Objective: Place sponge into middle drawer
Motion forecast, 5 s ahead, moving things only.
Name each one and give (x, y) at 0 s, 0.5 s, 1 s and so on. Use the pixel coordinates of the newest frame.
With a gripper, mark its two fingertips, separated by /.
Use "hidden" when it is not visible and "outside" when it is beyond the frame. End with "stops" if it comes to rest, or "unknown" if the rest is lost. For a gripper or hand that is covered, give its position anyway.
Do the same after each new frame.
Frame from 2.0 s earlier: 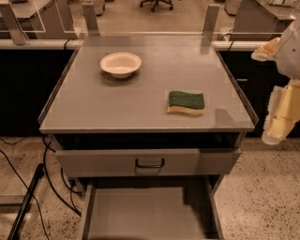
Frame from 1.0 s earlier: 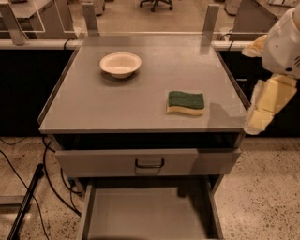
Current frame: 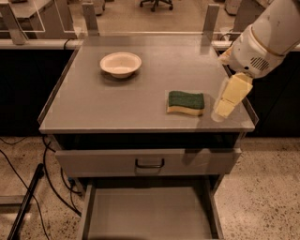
green and yellow sponge: (186, 103) (186, 103) (186, 103) (186, 103) (186, 103) (186, 103) (186, 103) (186, 103) (191, 104) (200, 106) (208, 108)
robot gripper: (216, 118)/(219, 59) (202, 116)/(208, 58) (193, 116)/(201, 60) (187, 119)/(195, 66) (182, 123)/(189, 73) (179, 123)/(186, 74) (175, 120)/(181, 78) (173, 115)/(178, 87) (178, 114)/(180, 91) (186, 116)/(186, 92) (194, 118)/(192, 93)

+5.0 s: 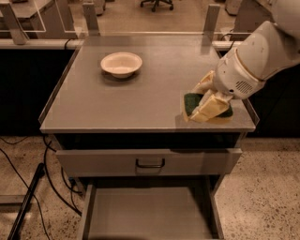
green and yellow sponge: (208, 108) (210, 116) (212, 123) (213, 151) (214, 165) (207, 181) (200, 199) (200, 200) (194, 200) (188, 201) (186, 203)
robot gripper: (194, 118)/(192, 93) (195, 126)/(193, 100) (196, 134)/(195, 106) (197, 162)/(196, 132) (197, 175)/(197, 145) (193, 191)/(192, 162) (187, 210)/(186, 180) (187, 210)/(186, 181) (182, 212)/(181, 184) (177, 213)/(176, 185) (175, 214)/(174, 187)

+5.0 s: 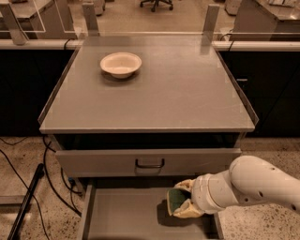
green and yellow sponge: (186, 203) (181, 210) (177, 217) (173, 221) (172, 222) (168, 220) (164, 214) (164, 214) (164, 214) stops
robot gripper: (175, 214)/(174, 187) (171, 221)/(171, 195) (167, 227)/(168, 203) (163, 232)/(165, 208) (162, 232)/(164, 208) (159, 229)/(161, 206) (155, 223)/(157, 202) (154, 222)/(156, 201) (155, 226)/(157, 197) (156, 233)/(160, 192) (157, 238)/(162, 187)

